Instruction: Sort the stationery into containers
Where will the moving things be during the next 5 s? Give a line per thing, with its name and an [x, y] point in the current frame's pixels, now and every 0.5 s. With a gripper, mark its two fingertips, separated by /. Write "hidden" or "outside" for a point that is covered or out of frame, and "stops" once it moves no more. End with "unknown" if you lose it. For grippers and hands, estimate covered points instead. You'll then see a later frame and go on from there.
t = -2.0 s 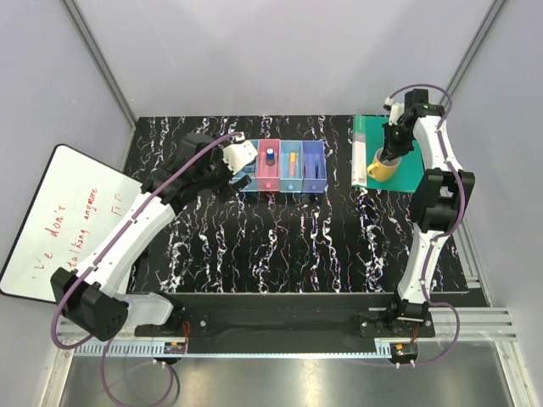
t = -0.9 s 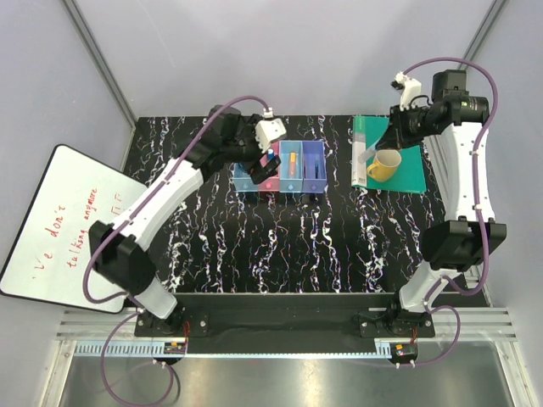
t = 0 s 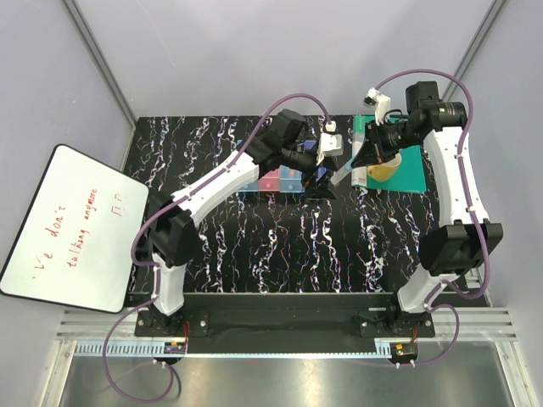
light blue highlighter: [344, 170] [347, 173] [348, 171] [349, 168] [325, 157] [300, 145] [293, 148] [290, 160] [286, 166] stops
robot's left gripper: [336, 170]/[336, 197] [339, 172]/[340, 197] [346, 179]/[346, 181] [341, 177]/[342, 182] [281, 149]/[285, 151] [287, 151]/[291, 152] [290, 160]/[294, 161] [289, 168]/[300, 171] [283, 156]/[300, 161] [252, 133]/[273, 152] [250, 150]/[267, 170]
robot's right gripper: [355, 164]/[355, 164] [356, 167]/[357, 167] [356, 168]/[357, 168] [348, 171]/[367, 162] [356, 161]/[380, 154] [358, 162]/[382, 155] [357, 162]/[381, 155] [358, 162]/[381, 155] [359, 161]/[384, 154] [354, 154]/[378, 145] [321, 156]/[340, 146]

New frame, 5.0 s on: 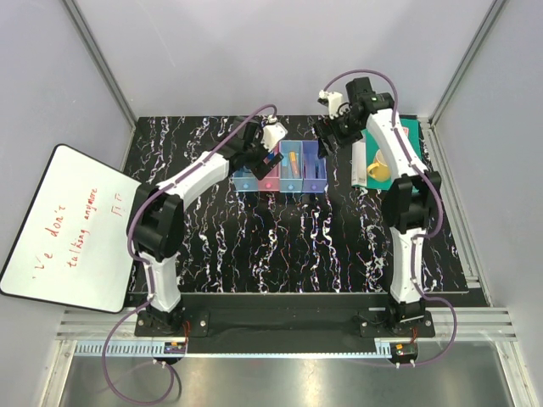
light blue highlighter: [285, 166] [285, 166] [285, 166] [285, 166] hidden hidden hidden hidden hidden hidden [291, 203]
blue bin with round jar: [245, 166] [246, 166] [246, 166] [247, 166] [248, 168] [247, 176] [246, 192] [248, 202] stops
pink bin with small bottle: [268, 165] [268, 165] [268, 165] [269, 166] [270, 168] [270, 175] [269, 189] [271, 198] [273, 202] stops
blue bin with orange highlighter: [291, 166] [291, 166] [291, 166] [291, 166] [291, 168] [292, 175] [291, 186] [293, 196] [297, 202] stops
purple bin with pens: [314, 166] [314, 166] [314, 166] [314, 166] [315, 168] [316, 174] [316, 183] [319, 192] [322, 200] stops
robot's left gripper: [250, 150]/[268, 170] [252, 152]/[267, 173] [254, 147]/[264, 171] [256, 149]/[266, 175] [259, 150]/[268, 176] [264, 155]/[271, 181] [269, 169]/[274, 195] [269, 183]/[272, 209] [270, 182]/[273, 209] [271, 177]/[274, 204] [272, 164]/[278, 191]
robot's right gripper: [320, 157]/[339, 147] [305, 166]/[322, 153] [305, 172]/[322, 157] [302, 185]/[317, 172] [302, 197]/[316, 185] [305, 201]/[319, 188] [306, 208]/[320, 195] [309, 221]/[322, 207] [312, 230]/[326, 217] stops

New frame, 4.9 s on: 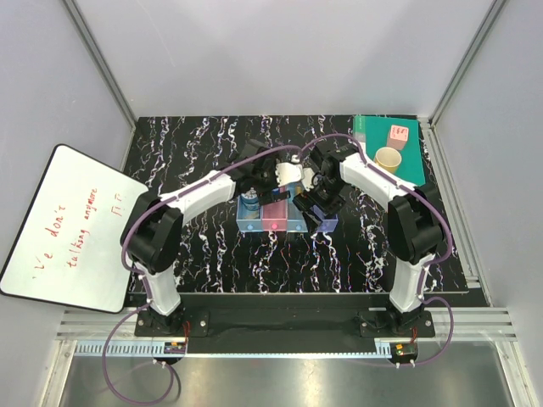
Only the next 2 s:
robot's left gripper: [271, 170]/[277, 197] [272, 156]/[280, 185] [243, 136]/[263, 163] [169, 142]/[205, 156] [139, 158]/[180, 165]
robot's right gripper: [311, 234]/[326, 221] [310, 231]/[327, 216] [318, 194]/[338, 175] [346, 162]/[374, 140] [365, 155]/[402, 138]

